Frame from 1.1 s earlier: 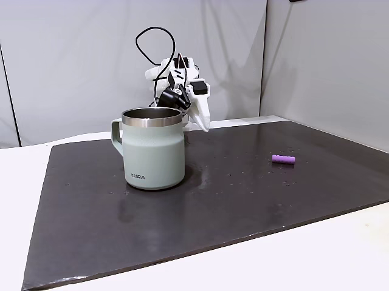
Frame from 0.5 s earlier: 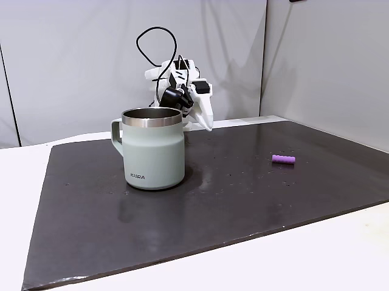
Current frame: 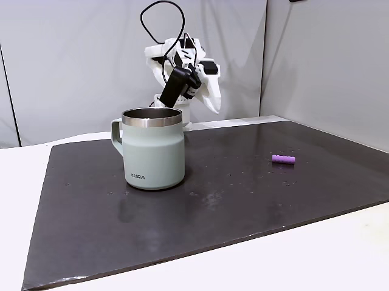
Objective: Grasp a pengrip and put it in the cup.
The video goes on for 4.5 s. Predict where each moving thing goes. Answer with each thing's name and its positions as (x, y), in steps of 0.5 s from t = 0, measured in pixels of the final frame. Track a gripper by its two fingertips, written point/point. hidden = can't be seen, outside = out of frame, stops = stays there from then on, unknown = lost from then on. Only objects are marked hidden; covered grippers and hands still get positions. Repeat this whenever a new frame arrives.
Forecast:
purple pen grip: (283, 159) (283, 159) (283, 159) (283, 159) (283, 159) (279, 149) (251, 104) hidden hidden hidden
white robot gripper: (218, 113)/(216, 113) (258, 108)/(256, 107) (269, 126)/(265, 123) (278, 145)/(271, 141) (284, 161)/(277, 156) (277, 152)/(274, 148) (250, 106)/(246, 103) (206, 80)/(203, 82) (171, 68)/(170, 80) (148, 60)/(147, 78)

